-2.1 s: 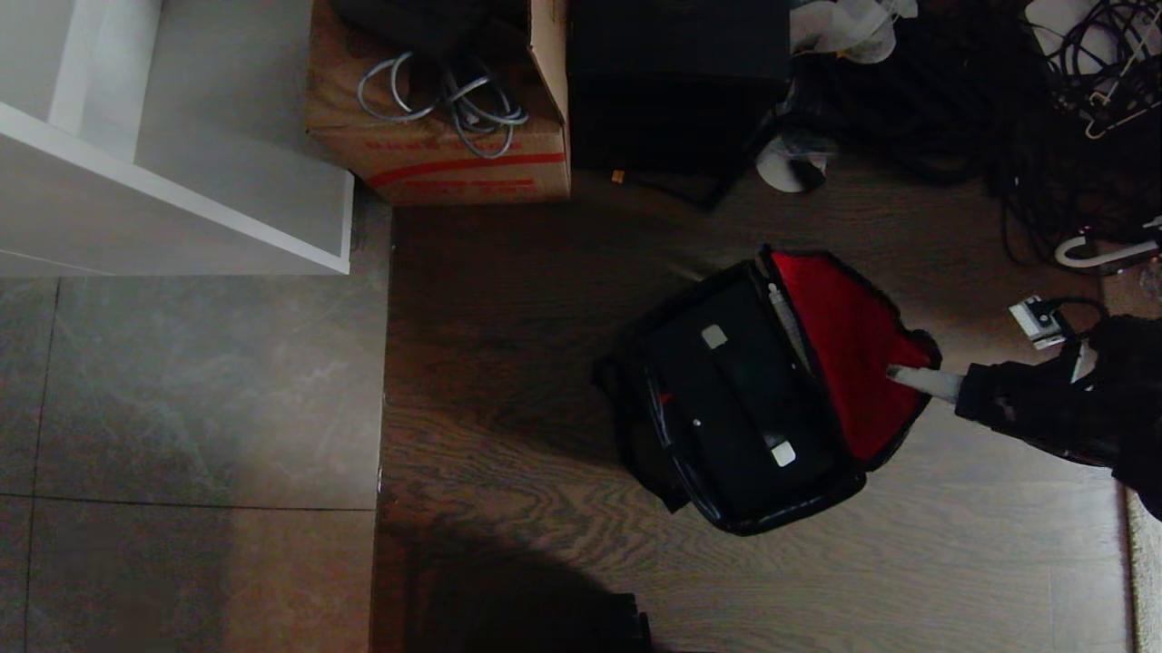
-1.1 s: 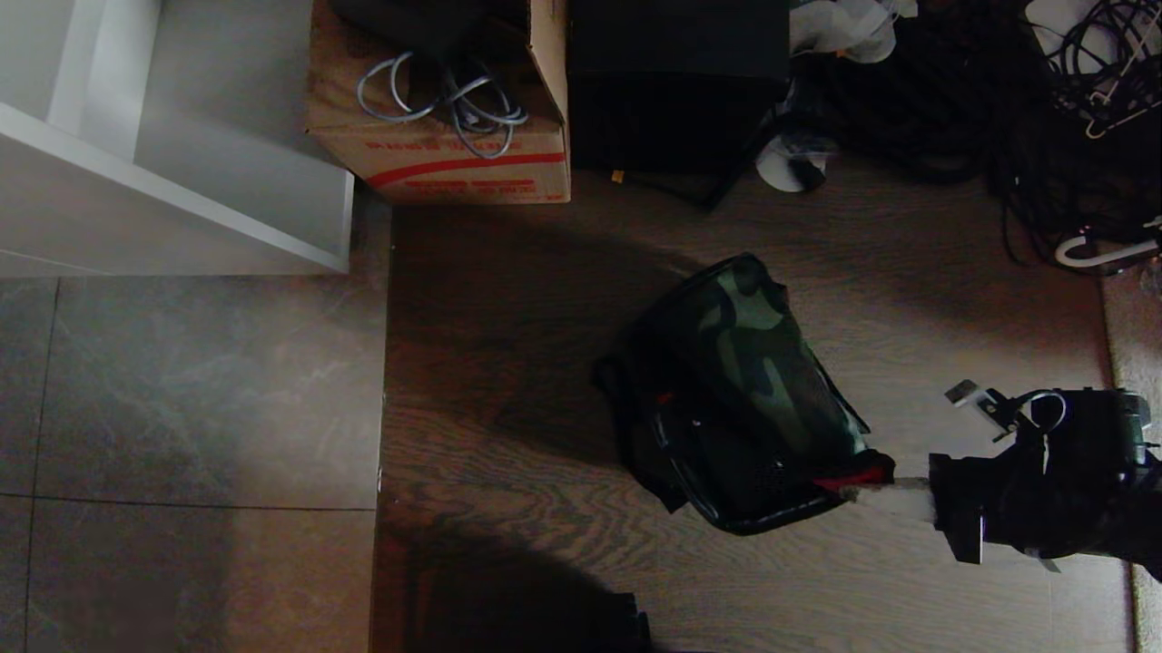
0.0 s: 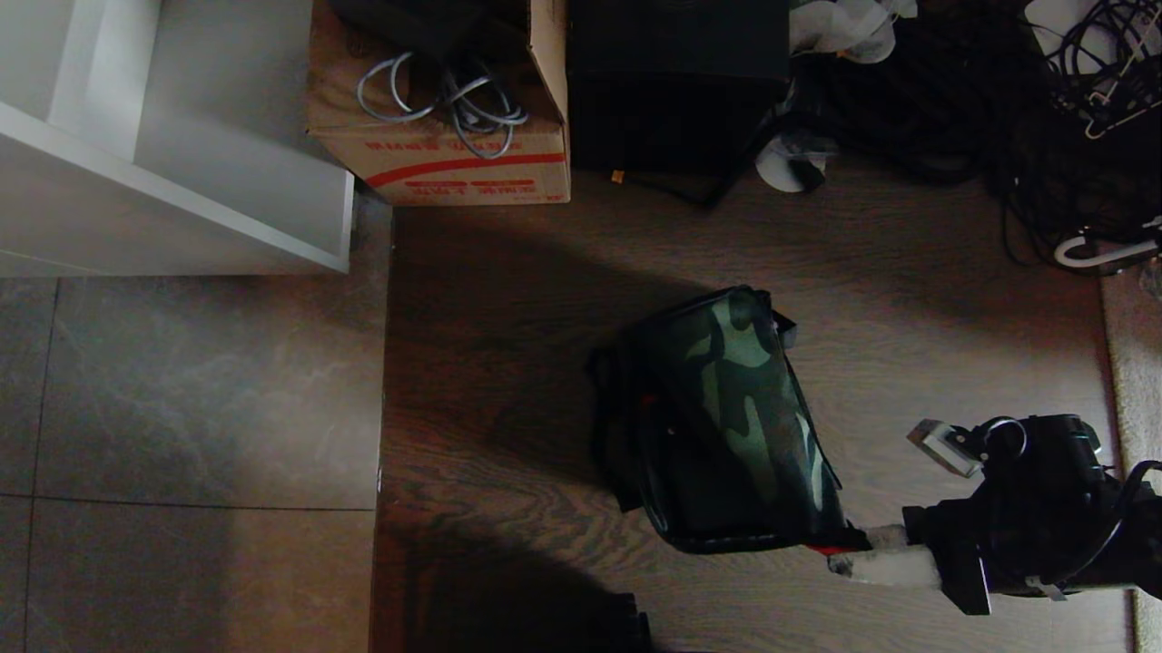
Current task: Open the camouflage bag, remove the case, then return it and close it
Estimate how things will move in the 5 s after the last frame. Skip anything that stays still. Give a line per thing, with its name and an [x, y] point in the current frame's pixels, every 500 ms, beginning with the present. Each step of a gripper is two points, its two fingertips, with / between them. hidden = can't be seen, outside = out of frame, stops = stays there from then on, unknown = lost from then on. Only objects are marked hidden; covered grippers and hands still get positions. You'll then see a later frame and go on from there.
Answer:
robot's right gripper: [836, 576]/[824, 558] [875, 585]/[828, 555] [868, 449]/[867, 463] [836, 406]/[849, 427] [815, 417]/[816, 418] [818, 436]/[819, 436] [831, 451]/[832, 451] [820, 484]/[821, 484] [791, 508]/[792, 508] [841, 514]/[842, 513] [977, 589]/[978, 588]

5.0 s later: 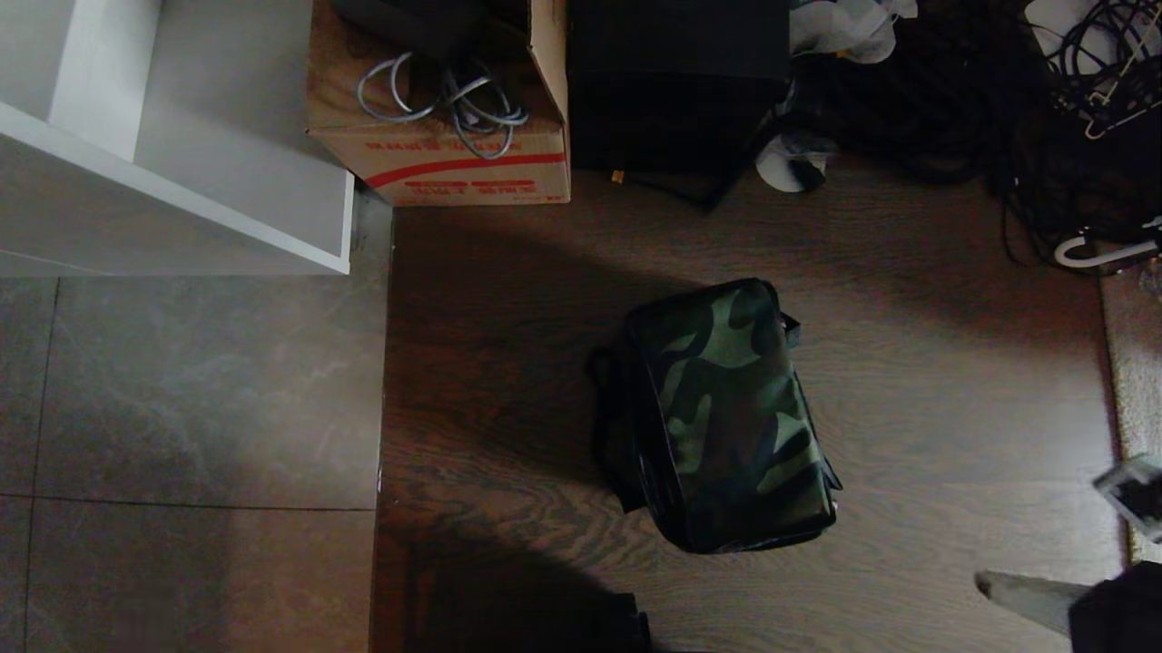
camouflage bag: [726, 417] [726, 417] [726, 417] [726, 417] [726, 417] [726, 417] [726, 417] [726, 417] [719, 427] [711, 443] [703, 461]
robot's right gripper: [977, 589]/[978, 588] outside outside outside stops

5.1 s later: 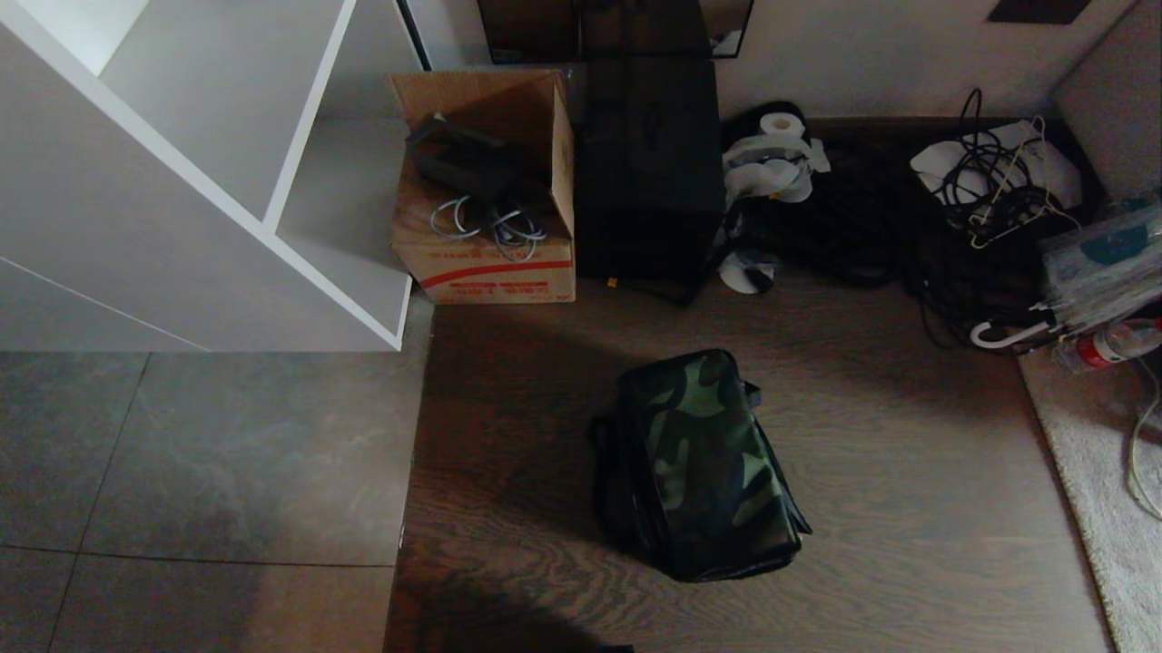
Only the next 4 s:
camouflage bag: [701, 466] [697, 486] [694, 508] [690, 533] [688, 556] [686, 579] [683, 600] stops

